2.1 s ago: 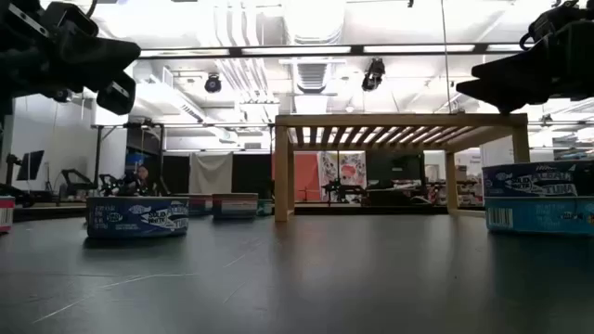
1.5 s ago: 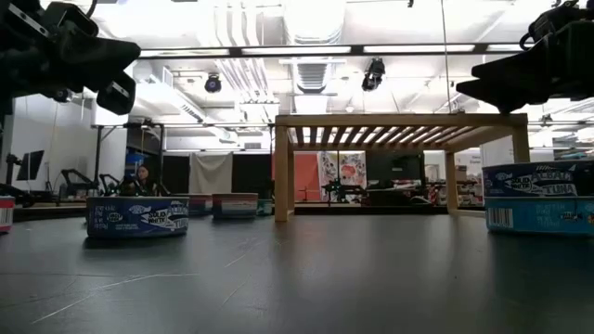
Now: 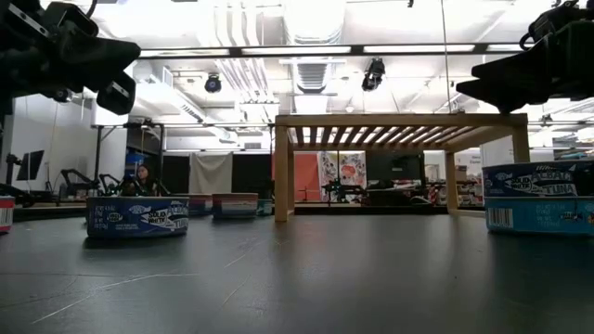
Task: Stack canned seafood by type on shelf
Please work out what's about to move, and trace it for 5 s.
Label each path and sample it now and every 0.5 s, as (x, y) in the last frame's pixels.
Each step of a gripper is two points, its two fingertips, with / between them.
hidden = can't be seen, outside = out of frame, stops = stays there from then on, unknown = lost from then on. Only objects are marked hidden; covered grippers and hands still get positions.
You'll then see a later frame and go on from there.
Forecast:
left gripper: (141, 48)/(133, 56) (141, 48)/(133, 56) (141, 48)/(133, 56) (141, 48)/(133, 56) (141, 48)/(133, 56) (135, 30)/(126, 34) (129, 11)/(120, 13) (135, 8)/(126, 10) (159, 29)/(151, 35) (140, 79)/(137, 82) (122, 130)/(122, 129)
right gripper: (456, 87)/(471, 71) (456, 87)/(471, 71) (456, 87)/(471, 71) (456, 87)/(471, 71) (456, 87)/(471, 71) (459, 69)/(478, 44) (461, 50)/(484, 16) (458, 33)/(483, 0) (446, 18)/(469, 0) (439, 20)/(460, 0) (431, 23)/(451, 0)

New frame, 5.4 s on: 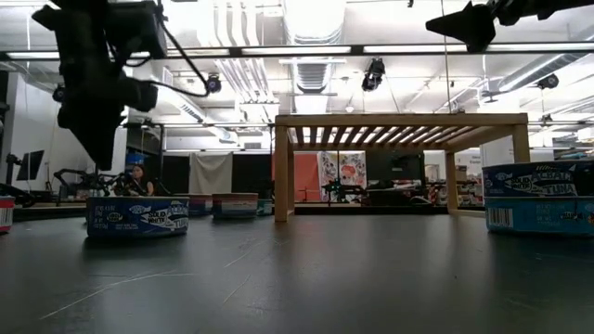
left gripper: (107, 171)/(110, 167) (111, 183)/(115, 177) (115, 193)/(119, 186) (122, 195)/(124, 188) (124, 206)/(126, 196) (127, 221)/(129, 212) (128, 225)/(130, 216) (127, 224)/(130, 216) (128, 209)/(131, 202) (129, 191)/(131, 185) (127, 177)/(128, 172)

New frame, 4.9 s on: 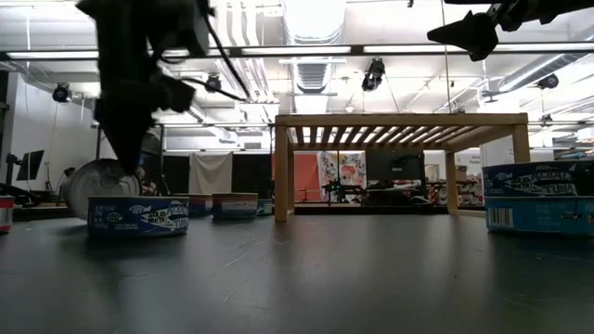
green seafood can: (102, 191) (92, 191) (81, 191) (71, 191) (105, 167) (191, 78) (258, 16) (273, 18) (286, 41) (306, 60) (319, 73)
left gripper: (130, 176)/(132, 171) (114, 181)/(114, 175) (98, 186)/(97, 179) (82, 190)/(79, 183) (111, 168)/(109, 161) (195, 76)/(187, 75) (258, 10)/(248, 16) (275, 12)/(261, 23) (291, 33)/(274, 46) (311, 53)/(294, 66) (323, 66)/(306, 78)
right gripper: (427, 35)/(444, 0) (427, 38)/(444, 2) (428, 40)/(444, 5) (428, 43)/(444, 7) (427, 42)/(444, 7) (416, 54)/(431, 23) (412, 73)/(424, 51) (416, 72)/(431, 54) (421, 70)/(436, 53) (430, 78)/(441, 67) (437, 84)/(445, 79)

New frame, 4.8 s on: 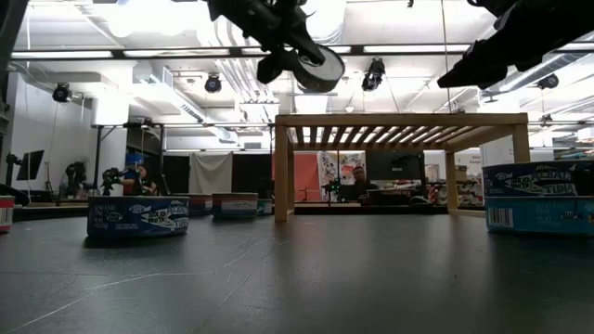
green seafood can: (319, 69) (319, 76) (324, 81) (331, 87) (330, 91) (327, 95) (325, 100) (328, 101) (324, 109) stops
left gripper: (324, 61)/(306, 75) (324, 70)/(306, 80) (329, 75)/(312, 84) (336, 81)/(318, 91) (335, 86)/(317, 94) (334, 92)/(316, 101) (335, 99)/(316, 109) (338, 94)/(318, 105) (333, 97)/(313, 106) (322, 78)/(313, 87) (313, 52)/(310, 56)

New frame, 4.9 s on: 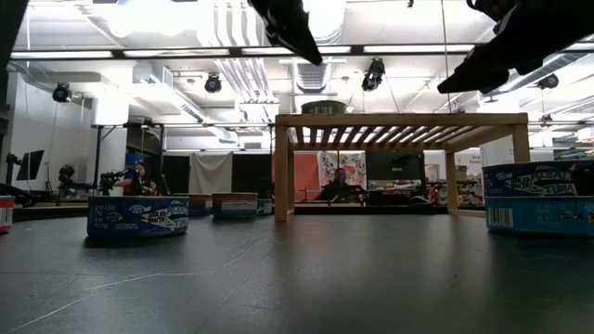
green seafood can: (324, 109) (324, 109) (324, 109) (324, 109) (324, 109) (324, 109) (326, 111) (333, 114) (340, 117) stops
left gripper: (321, 61)/(318, 66) (281, 13)/(276, 17) (258, 19)/(253, 23) (239, 37)/(236, 42) (232, 44)/(229, 50) (233, 43)/(230, 49) (233, 42)/(230, 48) (233, 42)/(230, 48) (233, 41)/(230, 47) stops
right gripper: (437, 88)/(445, 83) (415, 77)/(424, 66) (378, 72)/(385, 65) (336, 69)/(341, 69) (320, 92)/(325, 93) (323, 104)/(328, 105) (328, 107)/(333, 108) (336, 111)/(340, 112) (343, 113)/(348, 113) stops

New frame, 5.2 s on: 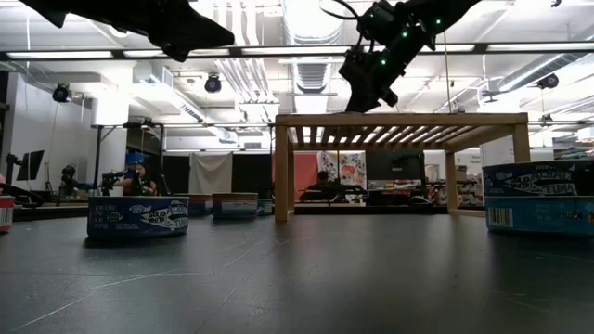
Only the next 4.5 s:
left gripper: (235, 36)/(232, 43) (235, 36)/(232, 43) (236, 35)/(233, 41) (236, 33)/(233, 39) (236, 31)/(234, 37) (233, 31)/(230, 38) (223, 35)/(219, 42) (213, 39)/(209, 46) (165, 99)/(160, 102) (115, 152)/(118, 149)
right gripper: (344, 114)/(350, 115) (351, 117)/(356, 118) (349, 117)/(354, 118) (349, 117)/(355, 118) (350, 117)/(356, 118) (353, 106)/(358, 107) (358, 78)/(362, 81) (363, 51)/(367, 55) (362, 41)/(366, 48) (327, 75)/(333, 84)

